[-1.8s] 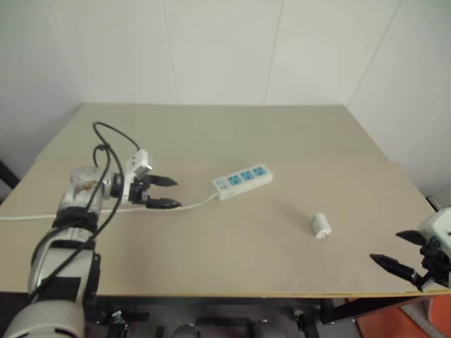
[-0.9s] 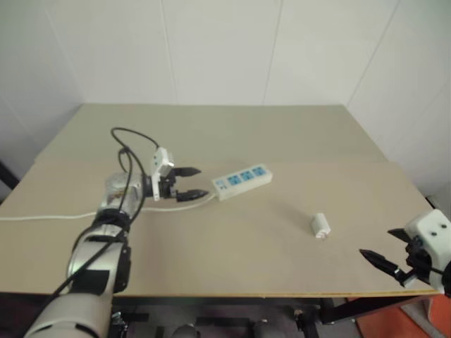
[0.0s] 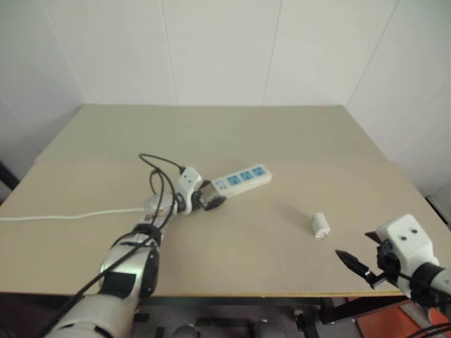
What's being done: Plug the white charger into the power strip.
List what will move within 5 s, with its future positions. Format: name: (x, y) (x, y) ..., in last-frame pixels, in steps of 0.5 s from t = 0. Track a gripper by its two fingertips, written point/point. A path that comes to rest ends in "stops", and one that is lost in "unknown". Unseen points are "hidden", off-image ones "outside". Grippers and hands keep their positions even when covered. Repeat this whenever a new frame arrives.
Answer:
white power strip with blue sockets: (242, 182) (246, 185) (245, 196) (242, 205) (242, 206) (242, 206) (242, 206) (242, 206) (244, 215) (245, 227) (252, 229)
left gripper: (211, 181)/(227, 198) (215, 184)/(230, 200) (212, 195)/(224, 212) (210, 202)/(220, 223) (215, 200)/(223, 223) (219, 198)/(228, 220) (218, 198)/(227, 220) (216, 200)/(226, 220) (217, 205)/(225, 228) (218, 213)/(221, 238) (225, 214)/(228, 240)
right gripper: (364, 234)/(335, 250) (354, 232)/(326, 248) (332, 229)/(307, 248) (321, 225)/(298, 246) (322, 225)/(299, 245) (324, 228)/(301, 247) (325, 229)/(301, 248) (325, 228)/(301, 247) (316, 211)/(304, 220) (314, 204)/(311, 209) (305, 208)/(303, 214)

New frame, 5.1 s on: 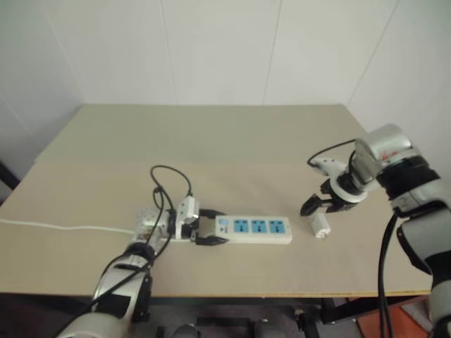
white power strip with blue sockets: (253, 230) (252, 230) (250, 230) (250, 230) (246, 228) (242, 227) (240, 228) (238, 228) stops
white charger: (320, 225) (320, 225) (316, 225) (321, 223) (276, 196) (243, 199) (234, 206) (225, 213) stops
left gripper: (226, 214)/(229, 240) (225, 214)/(228, 240) (223, 214)/(225, 240) (223, 214)/(225, 241) (218, 213)/(222, 239) (216, 215)/(220, 239) (214, 215)/(218, 240) (211, 215)/(216, 240) stops
right gripper: (304, 208)/(301, 215) (307, 213)/(303, 220) (309, 217)/(304, 223) (316, 215)/(311, 222) (273, 189)/(269, 198) (242, 192)/(237, 202) (233, 199)/(229, 208) (224, 206)/(221, 215) (224, 206)/(220, 216) stops

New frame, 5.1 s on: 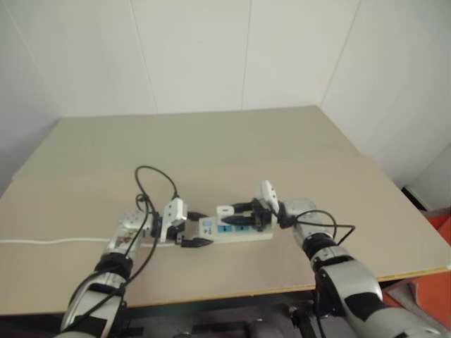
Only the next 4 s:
left gripper: (209, 216)/(214, 242) (207, 217)/(212, 242) (206, 219)/(211, 244) (204, 220)/(210, 245) (204, 221)/(210, 246) (210, 220)/(212, 247) (199, 206)/(196, 236) (182, 213)/(178, 242) (184, 220)/(179, 249)
right gripper: (225, 209)/(221, 220) (223, 211)/(218, 222) (221, 211)/(217, 223) (221, 212)/(216, 225) (223, 208)/(223, 235) (232, 206)/(232, 233) (267, 192)/(266, 219) (303, 201)/(305, 232) (308, 213)/(311, 244)

